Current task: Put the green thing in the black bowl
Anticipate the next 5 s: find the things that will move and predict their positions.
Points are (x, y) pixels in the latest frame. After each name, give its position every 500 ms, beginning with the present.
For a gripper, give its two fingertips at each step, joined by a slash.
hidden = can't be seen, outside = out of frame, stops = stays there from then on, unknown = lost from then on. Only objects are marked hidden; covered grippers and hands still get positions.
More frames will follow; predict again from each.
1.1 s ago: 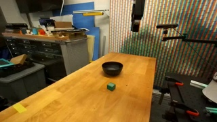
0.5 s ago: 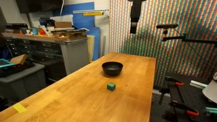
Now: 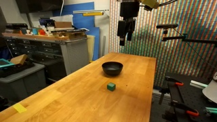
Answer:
green cube: (111, 87) (111, 87) (111, 87) (111, 87) (111, 87) (111, 87) (111, 87) (111, 87) (110, 84) (110, 77) (113, 67)
gripper: (128, 40)/(122, 45) (121, 51)/(112, 55) (115, 61)/(106, 66) (112, 71)/(104, 77) (114, 77)/(107, 84) (116, 80)/(109, 88) (116, 82)/(109, 90) (113, 86)/(109, 91) (111, 85)/(108, 88) (111, 76)/(108, 79) (114, 65)/(111, 68)

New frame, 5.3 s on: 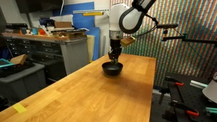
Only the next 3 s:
green cube: (115, 61) (116, 61) (114, 65) (112, 68) (111, 70) stops
gripper: (116, 62)/(113, 64) (118, 61)/(115, 63) (115, 65)/(112, 67) (114, 67)/(109, 70) (114, 63)/(107, 66) (116, 55)/(109, 58) (116, 46)/(109, 49)

